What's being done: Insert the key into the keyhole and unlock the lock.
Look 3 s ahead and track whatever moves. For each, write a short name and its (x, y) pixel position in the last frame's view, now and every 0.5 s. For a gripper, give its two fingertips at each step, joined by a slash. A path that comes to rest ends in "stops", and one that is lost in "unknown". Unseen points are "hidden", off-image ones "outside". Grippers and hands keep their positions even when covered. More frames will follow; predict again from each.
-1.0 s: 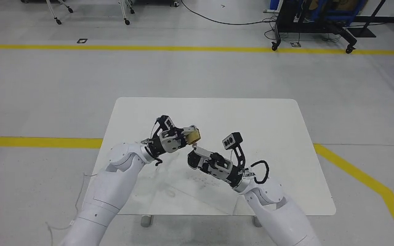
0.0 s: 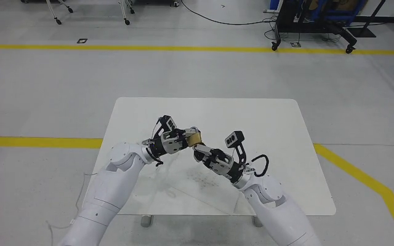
brass padlock: (193, 137) (196, 137) (194, 137) (208, 152) (206, 177) (201, 187) (201, 188)
small silver key: (196, 146) (202, 145) (198, 147) (218, 152) (215, 179) (210, 185) (209, 185)
robot's left gripper: (200, 131)/(200, 131) (200, 130)/(200, 130) (198, 125)/(198, 125) (211, 149)/(211, 149) (209, 172)/(210, 172) (196, 164)/(213, 163) (183, 122)/(196, 129)
robot's right gripper: (195, 145)/(195, 145) (202, 143)/(202, 143) (207, 138)/(196, 150) (276, 129)/(239, 142) (286, 129)/(247, 140) (286, 129)/(247, 140) (291, 125)/(251, 135)

